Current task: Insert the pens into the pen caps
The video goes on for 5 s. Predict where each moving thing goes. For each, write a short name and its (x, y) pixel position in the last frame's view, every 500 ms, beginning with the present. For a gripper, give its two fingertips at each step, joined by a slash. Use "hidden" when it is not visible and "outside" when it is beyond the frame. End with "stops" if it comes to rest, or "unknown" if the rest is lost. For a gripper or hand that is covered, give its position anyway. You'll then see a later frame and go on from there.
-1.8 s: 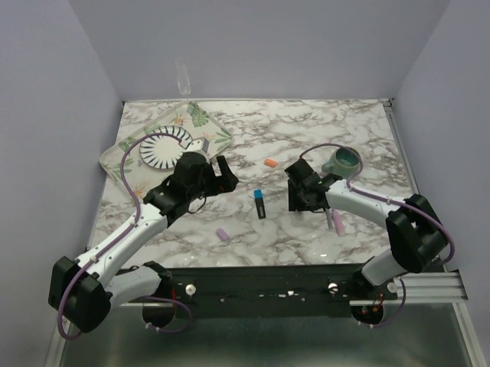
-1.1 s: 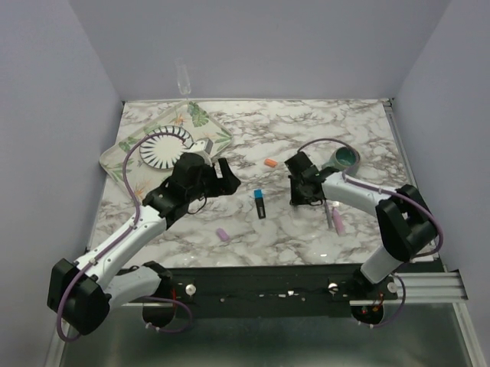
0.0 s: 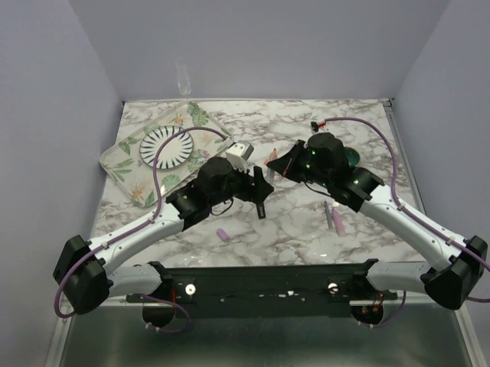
grey highlighter with orange tip: (272, 166) (272, 169) (268, 167) (245, 161) (212, 157) (211, 161) (211, 161) (211, 159) (218, 161) (223, 162) (225, 160)
orange pen cap: (270, 163) (270, 163) (270, 163) (270, 163) (270, 163) (270, 163) (270, 163) (270, 163) (269, 151) (256, 135) (236, 136)
robot's left gripper: (256, 180)/(274, 188) (265, 177)/(278, 183) (276, 180)/(276, 180) (248, 173)/(248, 173) (215, 172)/(215, 172) (214, 172)/(214, 172) (215, 171)/(215, 171) (215, 170)/(215, 170) (222, 172)/(222, 172) (228, 174)/(228, 174) (229, 171)/(229, 171)
robot's right gripper: (272, 167)/(272, 167) (272, 173)/(272, 173) (271, 171)/(271, 171) (266, 161)/(287, 158) (266, 151)/(279, 145) (264, 167)/(273, 159) (266, 168)/(274, 160) (269, 165)/(272, 163) (269, 157)/(269, 157) (264, 134)/(264, 134) (237, 135)/(237, 135)

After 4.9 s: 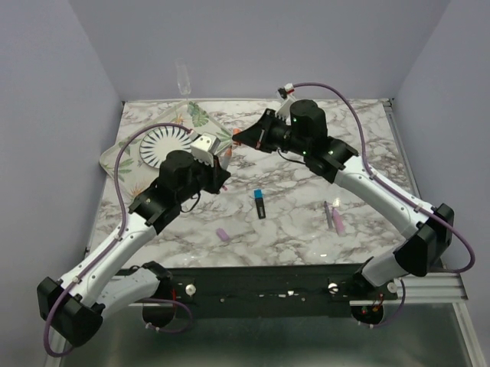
orange pen cap: (237, 136) (234, 136) (231, 135) (228, 136) (225, 143) (225, 146) (226, 145) (228, 143) (228, 144) (231, 139) (227, 138)
robot's left gripper: (229, 172)/(229, 172) (229, 171)/(229, 171) (229, 171)/(229, 171) (228, 171)/(228, 171) (225, 174)/(225, 174) (224, 174)/(224, 174) (226, 170)/(226, 170) (227, 168)/(227, 168) (227, 169)/(227, 169) (233, 165)/(233, 165) (232, 161)/(232, 161)
robot's right gripper: (238, 138)/(238, 138) (236, 133)/(236, 133) (232, 136)/(232, 136) (228, 141)/(228, 141) (225, 149)/(225, 149) (224, 152)/(224, 152) (225, 150)/(225, 150) (225, 151)/(225, 151) (225, 152)/(225, 152) (230, 147)/(231, 147) (222, 154)/(243, 151)

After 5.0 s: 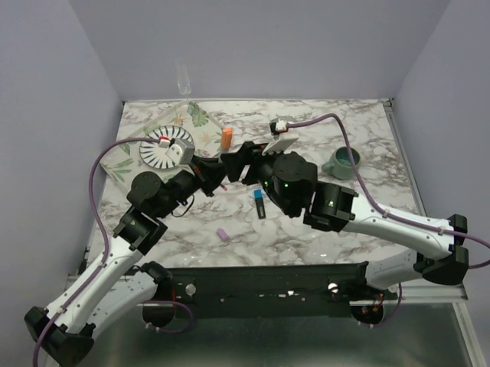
grey highlighter with orange tip: (224, 151) (252, 176) (282, 192) (299, 214) (317, 222) hidden hidden hidden (279, 201) stops
orange pen cap: (227, 138) (253, 163) (283, 180) (306, 203) (323, 210) hidden hidden hidden (277, 188) stops
robot's left gripper: (232, 161)/(232, 161) (259, 187)/(259, 187) (291, 201)/(292, 200) (290, 210)/(296, 205) (276, 200)/(285, 196) (226, 174)/(250, 171) (208, 167)/(234, 165) (203, 168)/(230, 166) (201, 171)/(228, 168) (202, 172)/(229, 170) (209, 174)/(234, 173)
robot's right gripper: (224, 153)/(245, 150) (292, 141)/(311, 142) (315, 161)/(333, 163) (322, 161)/(339, 164) (312, 177)/(326, 181) (314, 220)/(327, 225) (309, 226)/(318, 229) (292, 215)/(297, 216) (278, 203)/(292, 202) (320, 208)/(331, 211) (335, 219)/(346, 224)

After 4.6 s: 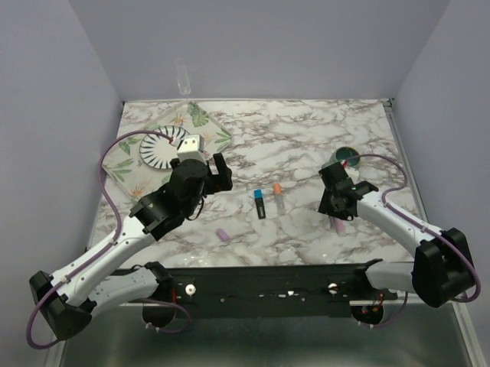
pink highlighter: (338, 221) (339, 220) (339, 219) (337, 215) (335, 198) (292, 187) (280, 181) (267, 175) (206, 161) (159, 156) (154, 159)
robot's left gripper: (203, 172)/(230, 170) (208, 174)/(234, 172) (207, 172)/(233, 171) (209, 174)/(234, 173) (221, 178)/(243, 180) (254, 184)/(272, 189) (266, 190)/(275, 193) (267, 186)/(267, 186) (204, 168)/(204, 168) (162, 169)/(162, 169) (161, 169)/(161, 169)
robot's right gripper: (323, 211)/(335, 214) (335, 220)/(346, 225) (335, 218)/(346, 222) (337, 217)/(341, 219) (341, 194)/(345, 196) (287, 179)/(290, 180) (268, 174)/(272, 176) (263, 171)/(271, 175) (253, 174)/(267, 174) (230, 228)/(243, 226) (215, 227)/(221, 227)

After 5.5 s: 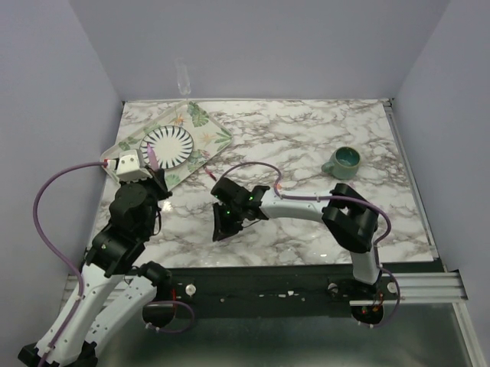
pink highlighter: (152, 158) (152, 158) (152, 158) (150, 159) (145, 161) (145, 161) (144, 161) (143, 161) (144, 163) (145, 164) (153, 163)
lilac pen cap: (223, 235) hidden (227, 220) (227, 220) (227, 220) (227, 220) (227, 221) (227, 222) (228, 222) (230, 223) hidden
robot's right gripper: (214, 241)/(217, 240) (223, 237)/(228, 236) (222, 220)/(235, 219) (220, 216)/(232, 224) (223, 208)/(230, 218) (226, 217)/(232, 226) (227, 218)/(232, 227) (228, 219)/(232, 226) (228, 220)/(233, 227) (233, 225)/(233, 225) (250, 209)/(250, 209)

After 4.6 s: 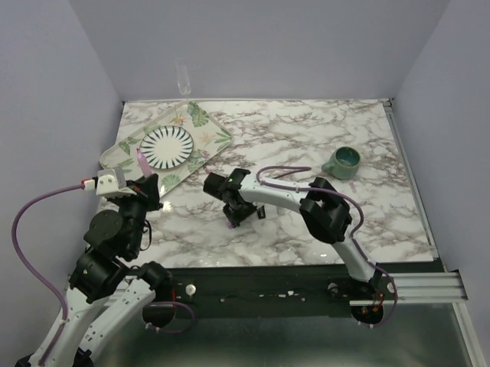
pink highlighter: (145, 164) (158, 163) (194, 166) (223, 169) (221, 169) (222, 168) (225, 171) (228, 174) (229, 173) (229, 171) (230, 168)
lilac pen cap: (230, 223) hidden hidden (237, 134) (230, 138) (229, 144) (231, 152) (234, 159) (234, 158) (234, 155) (235, 152)
robot's left gripper: (154, 173)/(154, 173) (165, 173)/(165, 173) (210, 182)/(210, 182) (226, 181)/(226, 181) (226, 180)/(226, 180) (226, 180)/(226, 180) (228, 182)/(228, 182) (230, 185)/(230, 185) (230, 184)/(230, 184) (231, 185)/(231, 185) (232, 177)/(232, 177)
robot's right gripper: (235, 224)/(235, 224) (250, 200)/(250, 200) (246, 145)/(246, 145) (238, 135)/(238, 135) (227, 139)/(227, 139) (228, 146)/(228, 146) (228, 154)/(228, 154) (233, 161)/(233, 161) (231, 160)/(231, 160) (234, 162)/(234, 162) (231, 157)/(231, 157)

